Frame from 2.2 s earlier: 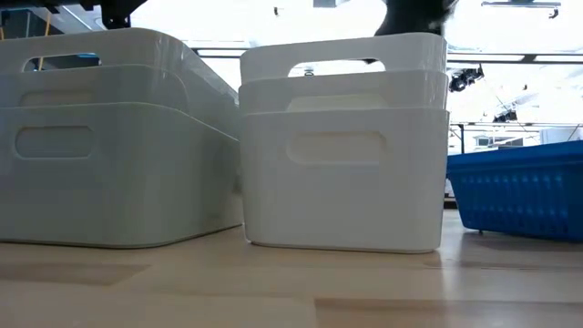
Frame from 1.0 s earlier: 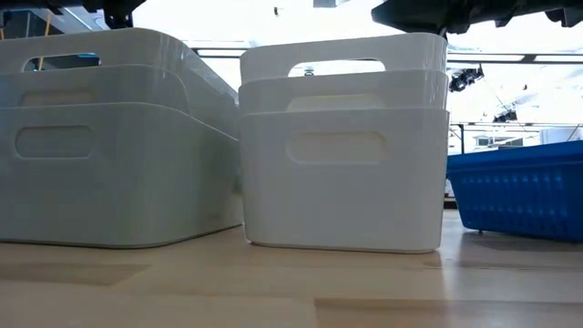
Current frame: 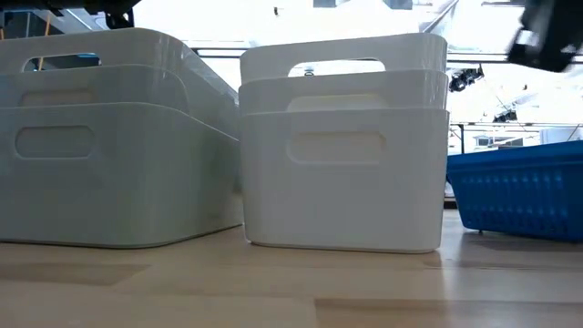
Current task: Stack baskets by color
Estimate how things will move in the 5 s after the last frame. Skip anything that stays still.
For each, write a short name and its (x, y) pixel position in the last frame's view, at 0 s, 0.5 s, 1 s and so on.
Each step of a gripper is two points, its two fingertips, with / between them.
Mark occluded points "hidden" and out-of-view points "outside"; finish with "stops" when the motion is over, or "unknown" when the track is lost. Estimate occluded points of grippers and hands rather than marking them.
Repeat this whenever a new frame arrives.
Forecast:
robot's left gripper: outside outside outside outside outside outside outside outside outside outside (172, 6)/(172, 6)
robot's right gripper: (525, 96)/(525, 96) outside (580, 183)/(580, 183) (483, 159)/(483, 159) (425, 141)/(425, 141) (404, 164)/(404, 164) (425, 175)/(425, 175) (475, 170)/(475, 170) (395, 91)/(395, 91) (372, 37)/(372, 37) (372, 35)/(372, 35)

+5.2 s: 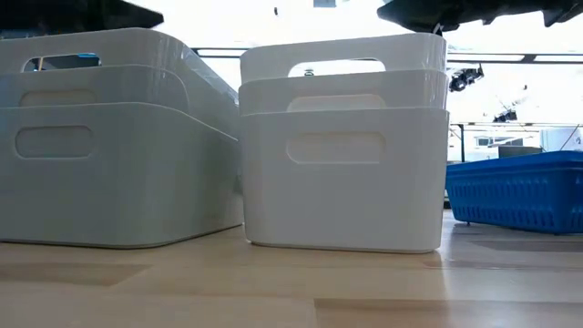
robot's left gripper: (165, 18)/(165, 18) (164, 58)/(164, 58) (162, 82)/(162, 82) (157, 93)/(157, 93) (157, 86)/(157, 86) (155, 97)/(155, 97) (150, 80)/(150, 80) (156, 96)/(156, 96) (151, 78)/(151, 78) (146, 62)/(146, 62) (145, 60)/(145, 60)
robot's right gripper: (372, 36)/(372, 36) (371, 44)/(371, 44) (373, 51)/(373, 51) (401, 54)/(401, 54) (446, 72)/(446, 72) (444, 100)/(444, 100) stops

